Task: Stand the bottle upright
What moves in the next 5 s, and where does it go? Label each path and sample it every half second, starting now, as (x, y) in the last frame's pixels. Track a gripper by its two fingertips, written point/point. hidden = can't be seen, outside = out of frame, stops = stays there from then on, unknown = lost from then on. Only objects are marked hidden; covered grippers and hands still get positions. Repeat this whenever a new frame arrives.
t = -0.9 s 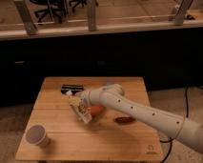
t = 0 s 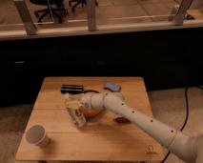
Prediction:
clear plastic bottle with white cap: (75, 112) (73, 114) (71, 114) (69, 112) (69, 113) (69, 115) (69, 116) (69, 117) (69, 118) stops
robot's right gripper: (69, 101)/(69, 100) (66, 102)/(67, 101) (65, 103)/(65, 102) (64, 104)/(65, 103) (65, 106)/(65, 104) (65, 108)/(65, 107) (65, 110)/(65, 109) (64, 111)/(64, 110) (64, 112)/(64, 111) stops

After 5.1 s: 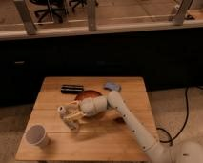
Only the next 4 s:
clear plastic bottle with white cap: (69, 119) (69, 120) (69, 120) (69, 120) (71, 120) stops
robot's right gripper: (64, 114)/(64, 112) (64, 114)/(64, 113) (65, 120)/(63, 108) (67, 125)/(64, 104) (67, 125)/(64, 105) (67, 126)/(63, 105) (67, 125)/(64, 104) (68, 123)/(65, 102) (68, 120)/(66, 99)

